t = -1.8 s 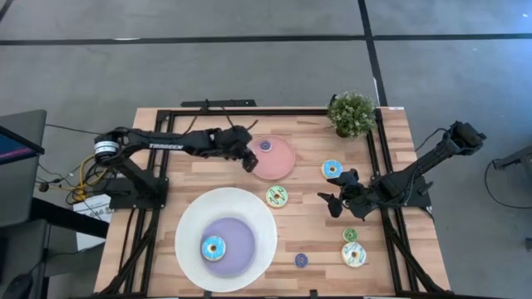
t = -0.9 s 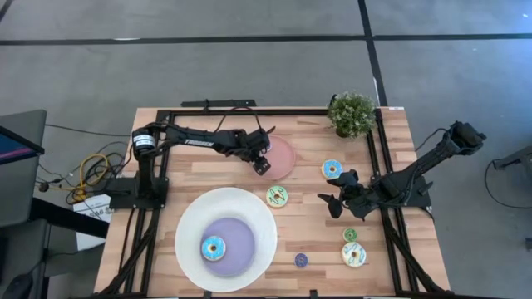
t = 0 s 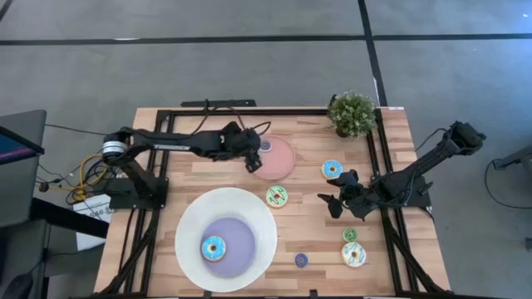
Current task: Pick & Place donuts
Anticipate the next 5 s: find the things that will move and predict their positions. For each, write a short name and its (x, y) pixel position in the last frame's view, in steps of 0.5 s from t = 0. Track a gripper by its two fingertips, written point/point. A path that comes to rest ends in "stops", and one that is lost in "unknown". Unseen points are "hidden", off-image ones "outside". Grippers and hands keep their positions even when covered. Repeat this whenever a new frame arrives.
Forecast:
large light green striped donut: (277, 196) (277, 196) (277, 196) (277, 196) (277, 196) (277, 196) (277, 196) (277, 196) (277, 196) (269, 201) (255, 210)
robot's left gripper: (249, 138)/(257, 150) (232, 165)/(234, 168) (225, 179)/(225, 179) (224, 178)/(224, 179) (221, 183)/(221, 184) (215, 186)/(215, 187) (215, 187)/(215, 187) (215, 186)/(215, 186) (219, 187)/(219, 187) (224, 182)/(224, 182) (224, 180)/(224, 180)
robot's right gripper: (318, 194)/(326, 182) (316, 189)/(325, 177) (298, 180)/(307, 169) (280, 188)/(291, 176) (281, 194)/(291, 182) (279, 195)/(289, 183) (278, 196)/(288, 185) (278, 195)/(287, 184) (279, 194)/(285, 187) (280, 192)/(284, 188) (266, 197)/(269, 192)

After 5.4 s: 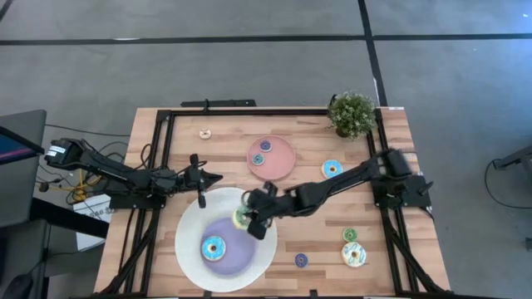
large light green striped donut: (244, 218) (230, 232) stops
robot's left gripper: (224, 177)/(224, 177) (224, 176)/(224, 177) (224, 176)/(224, 176) (224, 176)/(224, 176) (224, 177)/(224, 177) (224, 177)/(224, 177) (223, 177)/(223, 177) (218, 158)/(224, 168) (211, 143)/(224, 152) (199, 126)/(217, 129) (200, 132)/(217, 136)
robot's right gripper: (246, 213)/(248, 207) (232, 227)/(234, 221) (233, 230)/(234, 224) (233, 231)/(236, 220) (239, 223)/(241, 210) (278, 209)/(281, 197) (309, 199)/(312, 190) (308, 193)/(308, 186) stops

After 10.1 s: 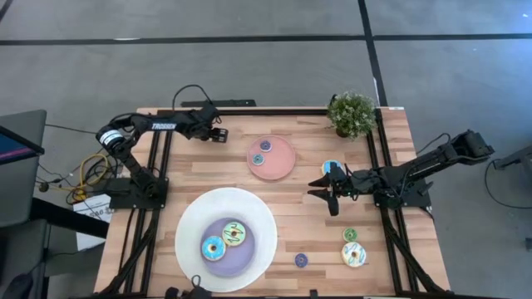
robot's left gripper: (210, 135)/(218, 137) (245, 134)/(252, 138) (274, 144)/(279, 150) (279, 145)/(284, 152) (279, 148)/(285, 154) (279, 148)/(284, 155) (278, 143)/(286, 153) (276, 138)/(280, 146) (247, 165)/(247, 166) (225, 181)/(225, 181) (223, 186)/(223, 186)
robot's right gripper: (307, 191)/(308, 185) (307, 191)/(308, 185) (307, 191)/(308, 185) (307, 191)/(308, 185) (307, 191)/(308, 185) (307, 191)/(308, 185) (307, 191)/(308, 185) (308, 194)/(309, 188) (308, 194)/(309, 188) (307, 186)/(308, 180) (313, 169)/(317, 164)

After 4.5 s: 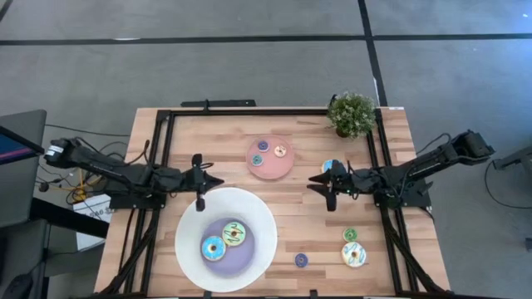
large blue sprinkled donut: (332, 169) hidden (332, 169) (332, 169) (332, 169) hidden hidden hidden (325, 172) (299, 194) (262, 227)
robot's left gripper: (225, 181)/(225, 181) (223, 186)/(223, 186) (229, 191)/(229, 191) (236, 179)/(236, 179) (236, 179)/(236, 180) (236, 179)/(236, 179) (236, 180)/(236, 180) (236, 180)/(236, 180) (236, 179)/(236, 179) (236, 175)/(236, 175) (236, 175)/(236, 175)
robot's right gripper: (307, 186)/(308, 180) (313, 169)/(317, 164) (337, 171)/(344, 169) (341, 171)/(352, 168) (336, 168)/(349, 165) (331, 170)/(344, 167) (331, 170)/(342, 168) (333, 170)/(340, 168) (332, 170)/(339, 168) (296, 195)/(300, 190) (255, 225)/(258, 217)

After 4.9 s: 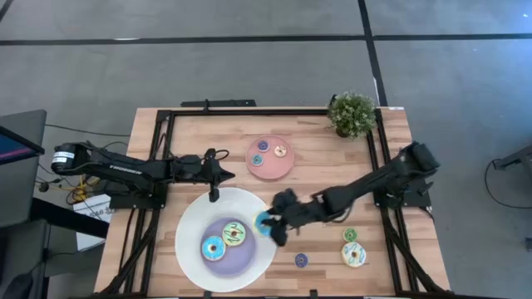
large blue sprinkled donut: (265, 223) (249, 241) (234, 258) (236, 258) stops
robot's left gripper: (236, 175)/(236, 175) (236, 175)/(236, 175) (236, 175)/(236, 175) (236, 175)/(236, 175) (236, 175)/(236, 175) (236, 175)/(236, 175) (236, 175)/(236, 175) (236, 175)/(236, 175) (238, 181)/(238, 181) (238, 190)/(238, 190) (236, 198)/(236, 198)
robot's right gripper: (262, 222)/(265, 214) (236, 237)/(240, 228) (233, 255)/(237, 247) (236, 254)/(240, 246) (236, 255)/(240, 248) (238, 254)/(242, 246) (237, 256)/(244, 244) (241, 254)/(248, 241) (269, 251)/(274, 236) (285, 244)/(289, 230) (298, 238)/(302, 224)

